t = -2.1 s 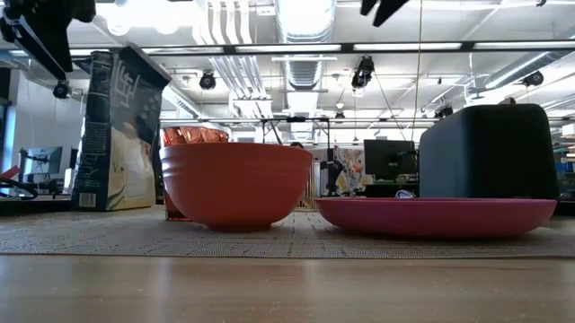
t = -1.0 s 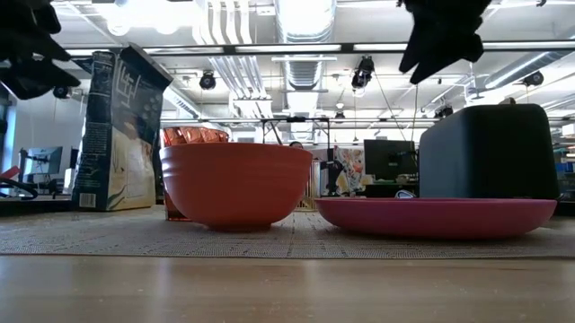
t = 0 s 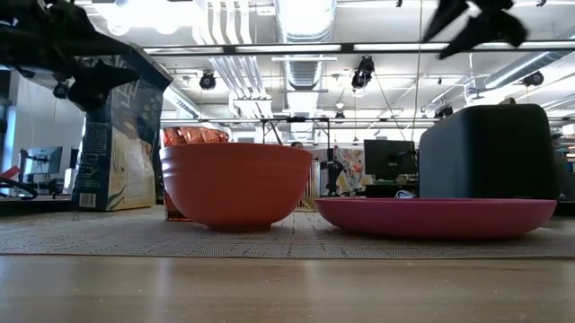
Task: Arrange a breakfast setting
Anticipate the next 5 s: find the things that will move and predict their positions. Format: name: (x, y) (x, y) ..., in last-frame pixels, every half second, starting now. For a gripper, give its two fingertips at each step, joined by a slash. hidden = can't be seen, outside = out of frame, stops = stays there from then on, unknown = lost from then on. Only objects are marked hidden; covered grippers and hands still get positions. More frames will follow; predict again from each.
slice of toast: (497, 132) (497, 132) (497, 132) (497, 132) (497, 132) hidden hidden hidden hidden (483, 132) (483, 132)
robot's left gripper: (139, 76)/(130, 54) (141, 87)/(132, 68) (142, 82)/(133, 64) (142, 82)/(133, 64) (142, 82)/(133, 64) (141, 85)/(132, 67) (141, 85)/(132, 67) (141, 85)/(132, 67) (141, 90)/(133, 72) (143, 98)/(135, 81) (144, 96)/(135, 79)
robot's right gripper: (420, 44)/(435, 56) (476, 52)/(498, 58) (490, 76)/(515, 78) (501, 86)/(525, 83) (502, 94)/(525, 90) (502, 110)/(522, 107) (502, 108)/(512, 107) (500, 106)/(509, 105) (490, 90)/(494, 90) (484, 97)/(499, 96) (485, 107)/(495, 105)

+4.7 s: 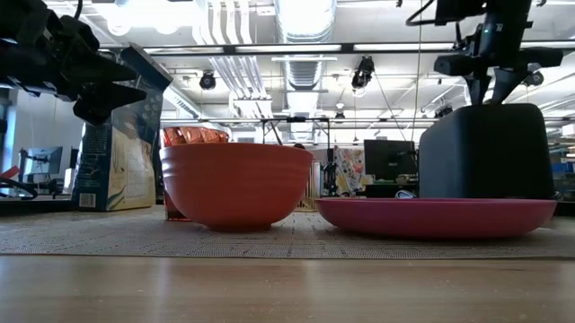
slice of toast: (483, 132) (483, 132) (483, 132) hidden hidden (475, 109) (460, 85) (447, 88) (434, 109) (420, 118) (422, 142)
robot's right gripper: (484, 105)/(499, 103) (485, 103)/(494, 102) (488, 105)/(497, 103) (491, 104)/(496, 104) (492, 104)/(494, 104) (480, 86)/(482, 86) (465, 53)/(467, 53) (435, 61)/(437, 62) (411, 76)/(413, 77) (410, 91)/(412, 93) (408, 120)/(410, 121)

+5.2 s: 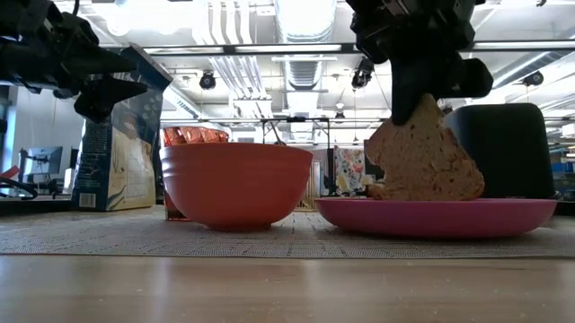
slice of toast: (425, 156) (427, 161) (426, 165) (420, 167) hidden hidden hidden hidden hidden hidden hidden
robot's right gripper: (409, 124)/(411, 126) (412, 130)/(414, 131) (414, 136)/(416, 138) (410, 137)/(415, 139) (410, 129)/(428, 137) (449, 108)/(473, 113) outside outside outside outside outside

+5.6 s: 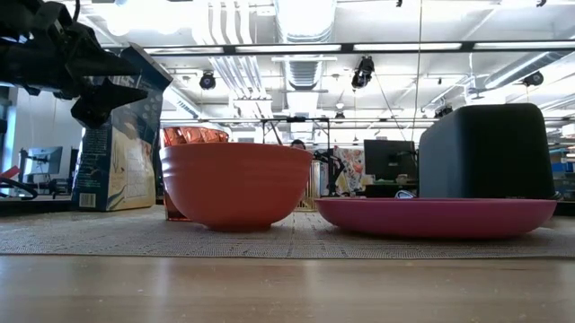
robot's left gripper: (145, 95)/(140, 75) (145, 95)/(140, 75) (145, 95)/(140, 75) (145, 95)/(140, 75) (146, 89)/(140, 69) (148, 69)/(141, 46) stops
robot's right gripper: outside outside outside outside (347, 85)/(370, 88) (321, 141)/(345, 143) (316, 179)/(339, 179) (313, 172)/(333, 174) (318, 179)/(337, 177) (316, 182)/(342, 178) (313, 174)/(339, 169)

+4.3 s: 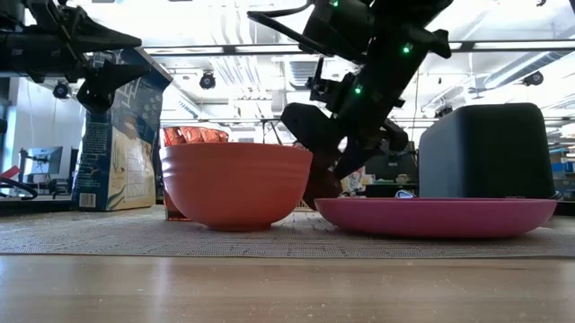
brown cup: (318, 188) (312, 194) (308, 197) stops
robot's left gripper: (148, 70)/(141, 47) (148, 71)/(141, 49) (148, 72)/(141, 50) (146, 68)/(136, 44) (139, 40)/(121, 15) (140, 40)/(121, 16) (140, 41)/(122, 17) (140, 38)/(122, 15) (140, 35)/(122, 12) (141, 36)/(124, 14) (147, 47)/(137, 27)
robot's right gripper: (319, 181)/(340, 179) (315, 183)/(343, 179) (313, 141)/(335, 134) (301, 113)/(322, 107) (281, 120)/(299, 124) (288, 126)/(298, 129) (284, 144)/(290, 143) (283, 159)/(288, 158) (284, 153)/(287, 152) (286, 151)/(288, 150) (289, 150)/(289, 150)

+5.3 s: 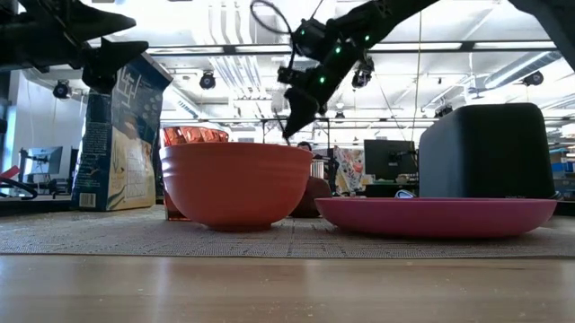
metal spoon: (291, 150) (273, 99) (237, 55) (225, 38) (223, 28) (222, 22) (222, 21) (223, 21) (221, 17) (221, 19) (215, 30)
robot's left gripper: (147, 46)/(137, 26) (147, 41)/(137, 28) (157, 48)/(150, 38) (160, 20)/(144, 6) outside outside (247, 9)/outside (248, 3)/outside (244, 8)/(238, 0) (239, 9)/(238, 9) (237, 9)/(237, 9)
robot's right gripper: (291, 140)/(291, 140) (277, 79)/(277, 79) (244, 28)/(244, 28) outside outside outside outside outside outside outside outside

